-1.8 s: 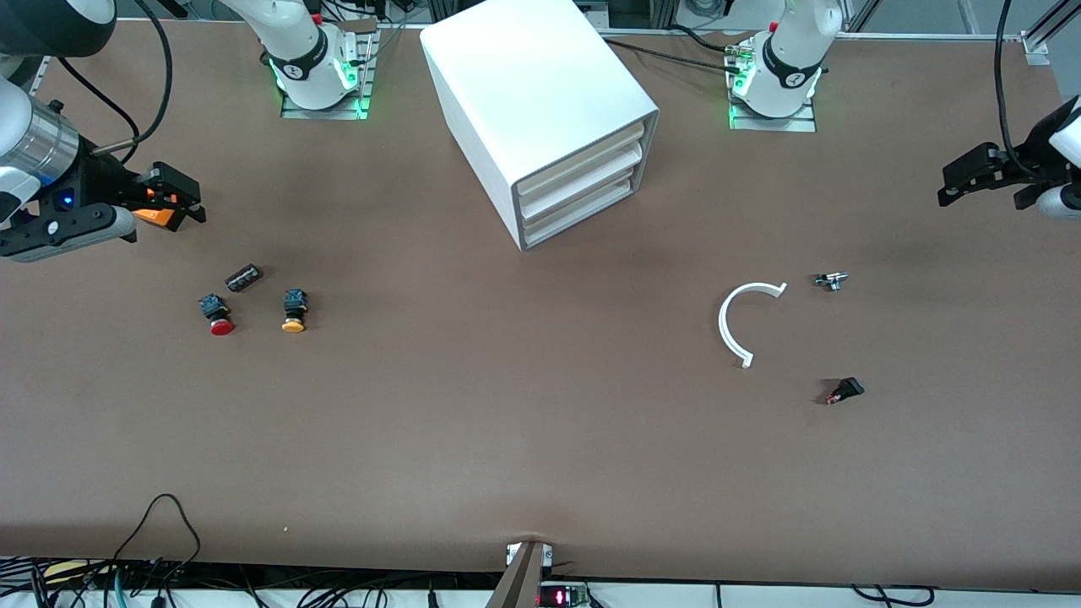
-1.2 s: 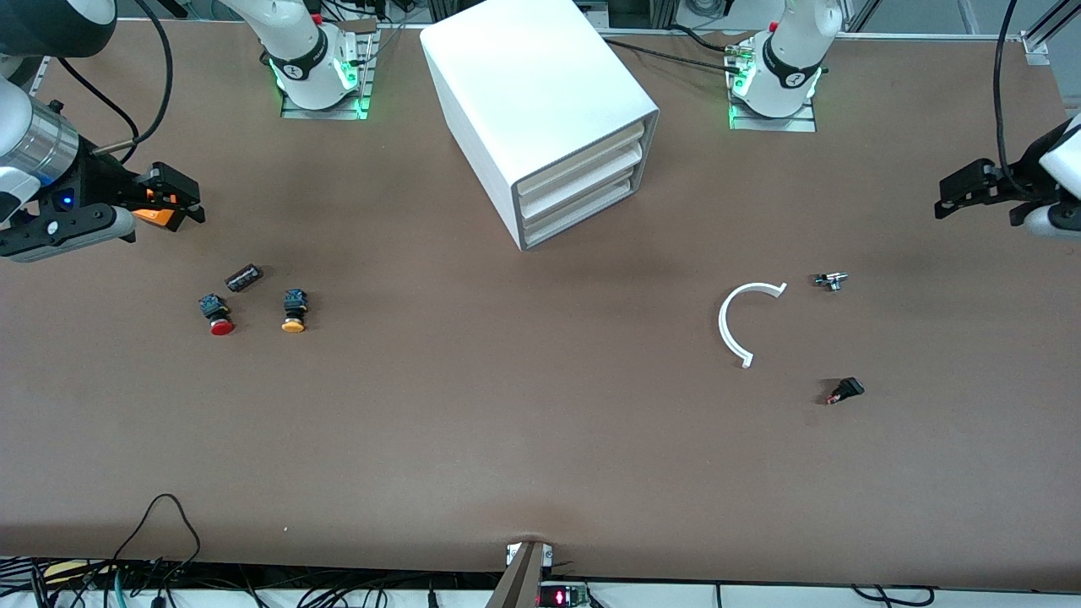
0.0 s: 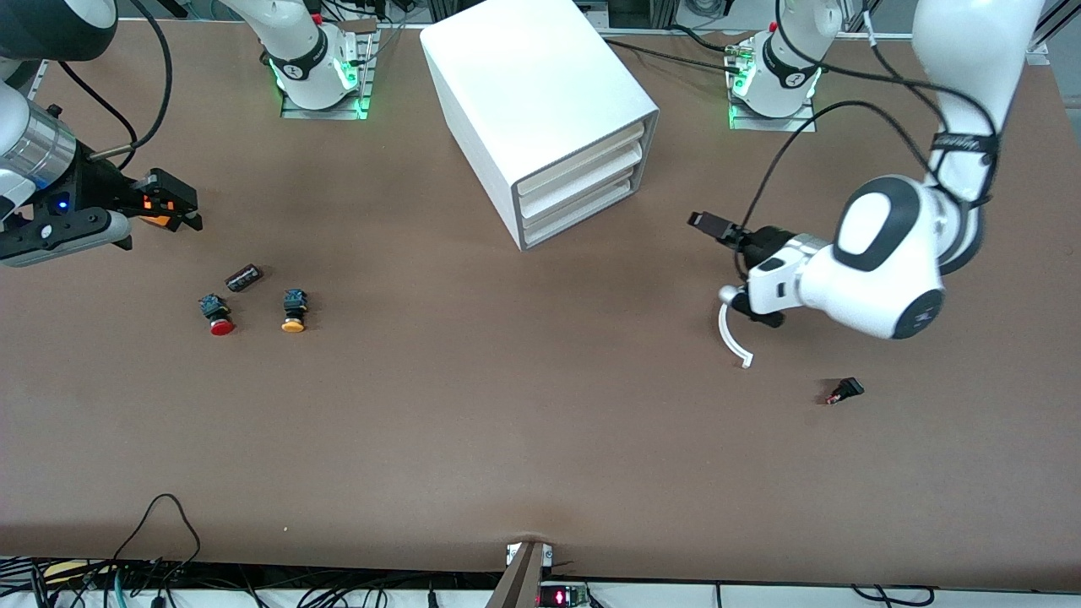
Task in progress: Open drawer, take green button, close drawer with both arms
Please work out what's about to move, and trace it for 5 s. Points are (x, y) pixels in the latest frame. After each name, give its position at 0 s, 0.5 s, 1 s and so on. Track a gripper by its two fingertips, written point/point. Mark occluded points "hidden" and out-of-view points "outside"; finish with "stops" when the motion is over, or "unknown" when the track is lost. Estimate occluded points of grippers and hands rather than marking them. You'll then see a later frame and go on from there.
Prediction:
white drawer: (559, 182) (559, 182) (559, 182) (559, 182) (559, 182) (559, 182) (559, 182) (560, 183) (569, 194) (583, 210) (587, 214)
robot's left gripper: (693, 218)/(726, 237) (652, 222)/(667, 241) (596, 204)/(603, 221) (580, 202)/(583, 216) (566, 196)/(567, 209) (562, 195)/(563, 204) (559, 194)/(560, 199) (562, 200)/(562, 202) (576, 220)/(576, 222) (589, 246)/(589, 247) (599, 256)/(599, 261)
robot's right gripper: (133, 243)/(197, 226) (131, 245)/(195, 228) (131, 246)/(195, 229) (132, 248)/(196, 231) (130, 262)/(195, 245) (140, 271)/(203, 254) (146, 278)/(208, 261) (148, 281)/(211, 265) (169, 283)/(228, 266) (190, 278)/(247, 260) (241, 277)/(295, 255)

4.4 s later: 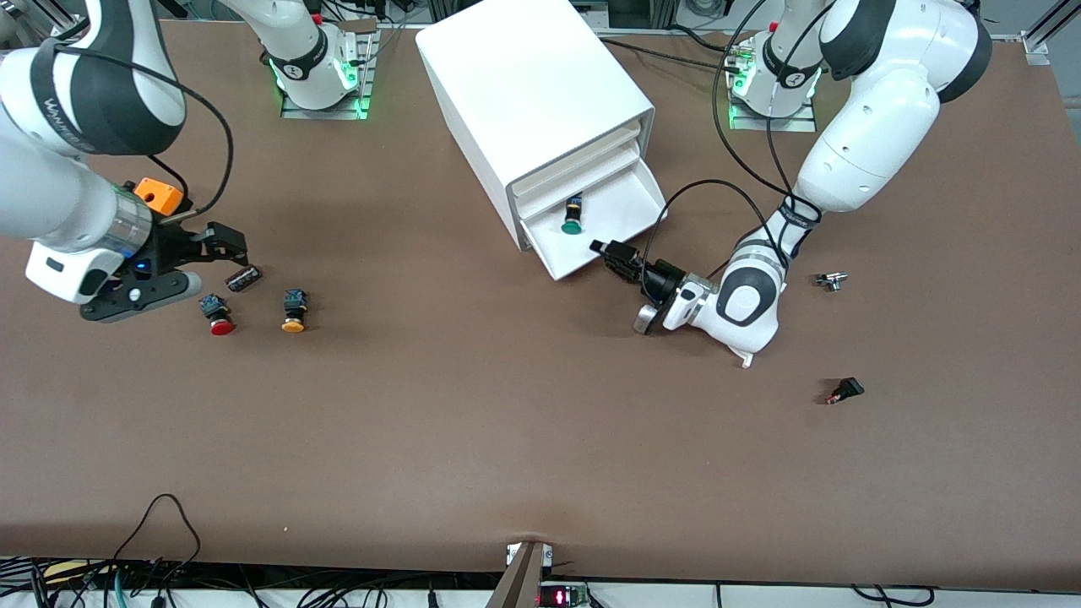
robot's left gripper: (588, 243)/(588, 245) (597, 255)/(597, 259) (635, 264)/(637, 272) (716, 265)/(734, 281) (818, 271)/(847, 292) (858, 280)/(906, 309) (873, 303)/(932, 319) (880, 310)/(939, 313) (867, 309)/(926, 313) (866, 309)/(925, 313) (857, 315)/(913, 313)
robot's right gripper: (185, 279)/(242, 261) (240, 276)/(295, 253) (255, 289)/(309, 267) (383, 260)/(437, 249) (504, 255)/(556, 252) (547, 262)/(597, 259) (561, 251)/(607, 249) (564, 247)/(606, 247) (568, 245)/(596, 247) stops

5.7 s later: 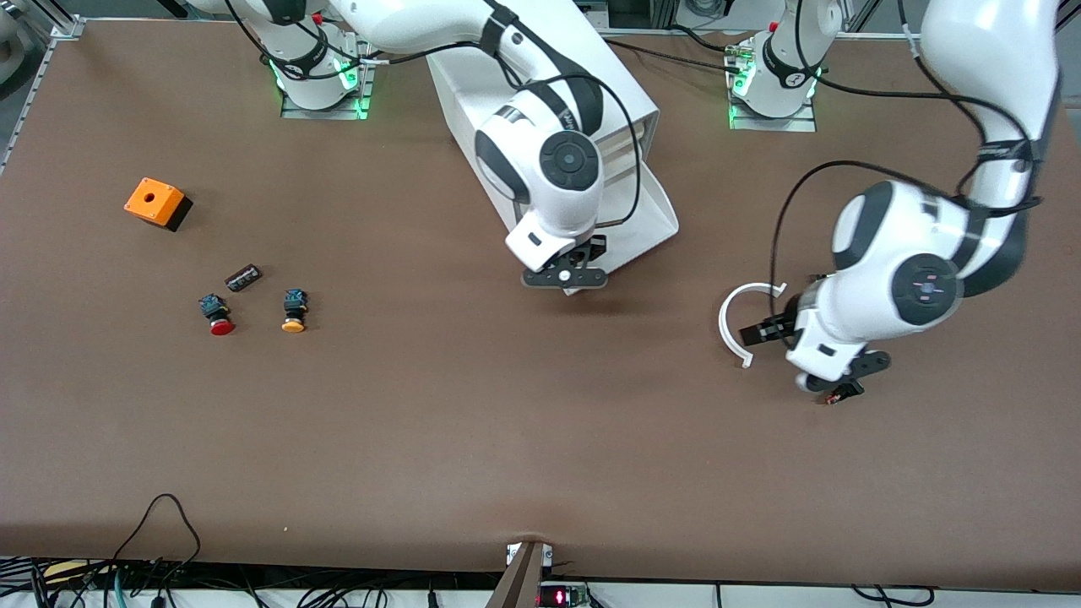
green push button: hidden (513, 257) (429, 265) (356, 284) (305, 283) (293, 243) (278, 224) stops
white drawer: (595, 223) (595, 223) (595, 223) (585, 213) (575, 201) (564, 188) stops
robot's left gripper: (746, 335)/(794, 319) (670, 330)/(711, 308) (635, 311)/(672, 290) (600, 281)/(637, 261) (575, 251)/(612, 230) (562, 230)/(599, 211) (559, 223)/(596, 204) (558, 223)/(596, 205) (586, 262)/(625, 245) (620, 303)/(661, 288) (681, 316)/(728, 305)
robot's right gripper: (549, 262)/(570, 263) (477, 274)/(502, 272) (395, 285)/(420, 278) (315, 321)/(337, 310) (293, 302)/(311, 290) (294, 264)/(310, 253) (267, 244)/(282, 233) (262, 241)/(281, 228) (233, 263)/(271, 240) (206, 278)/(250, 255) (172, 259)/(224, 233)

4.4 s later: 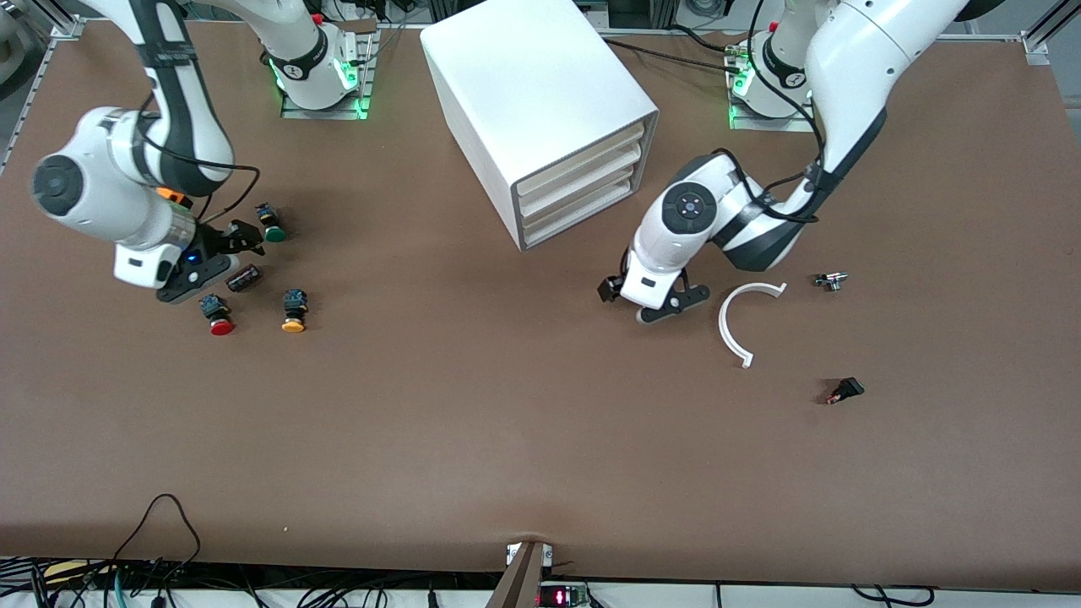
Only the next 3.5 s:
robot's left gripper: (611, 296)/(651, 280) (662, 317)/(707, 305) (755, 305)/(806, 297) (854, 271)/(912, 265) (896, 235)/(958, 230) (903, 211)/(965, 207) (910, 206)/(974, 203) (915, 218)/(982, 216)
robot's right gripper: (216, 274)/(258, 252) (188, 269)/(237, 244) (124, 233)/(184, 203) (111, 228)/(173, 199) (108, 227)/(172, 201) (105, 217)/(169, 191) (98, 211)/(165, 185) (90, 211)/(158, 185)

